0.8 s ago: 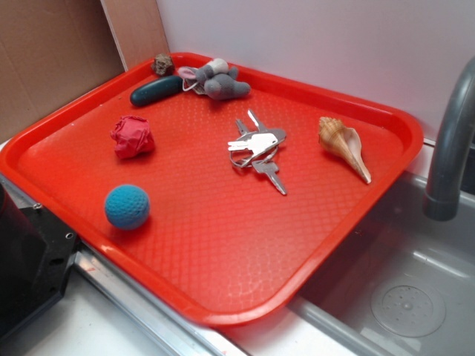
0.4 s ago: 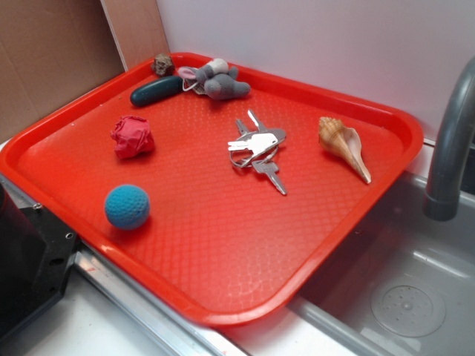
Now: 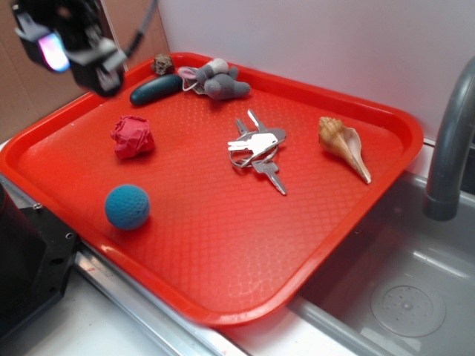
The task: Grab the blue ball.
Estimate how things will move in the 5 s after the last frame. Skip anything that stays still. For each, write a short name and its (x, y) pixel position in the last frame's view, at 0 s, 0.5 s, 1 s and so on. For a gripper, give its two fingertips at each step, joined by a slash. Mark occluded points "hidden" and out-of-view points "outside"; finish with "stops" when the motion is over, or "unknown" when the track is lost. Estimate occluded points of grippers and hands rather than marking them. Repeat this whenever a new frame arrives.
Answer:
blue ball: (127, 207) (126, 212) (123, 221) (156, 211) (166, 227) (168, 251) (173, 254) (188, 251) (179, 241) (162, 230) (144, 218)
robot's right gripper: (62, 61)/(103, 78) (113, 163)/(150, 187) (106, 181)/(138, 207) (105, 197)/(132, 228) (119, 205)/(148, 239) (149, 215)/(173, 255) (146, 234)/(158, 283) (172, 228)/(189, 270) (244, 195)/(258, 214) (245, 131)/(253, 137) (166, 79)/(188, 95)

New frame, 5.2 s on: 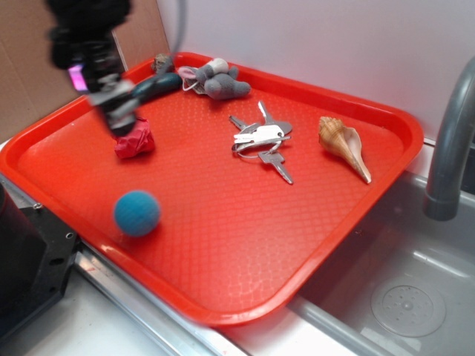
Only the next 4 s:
blue ball: (137, 214) (124, 219) (125, 222) (126, 223) (126, 223) (132, 224) (139, 232) (104, 154) (68, 75)
robot's right gripper: (113, 86)/(141, 112) (53, 147)/(84, 185) (59, 196)/(84, 236) (62, 205)/(81, 241) (62, 205)/(81, 241) (113, 192)/(134, 223) (142, 205)/(159, 238) (140, 209)/(152, 231) (75, 83)/(96, 91)

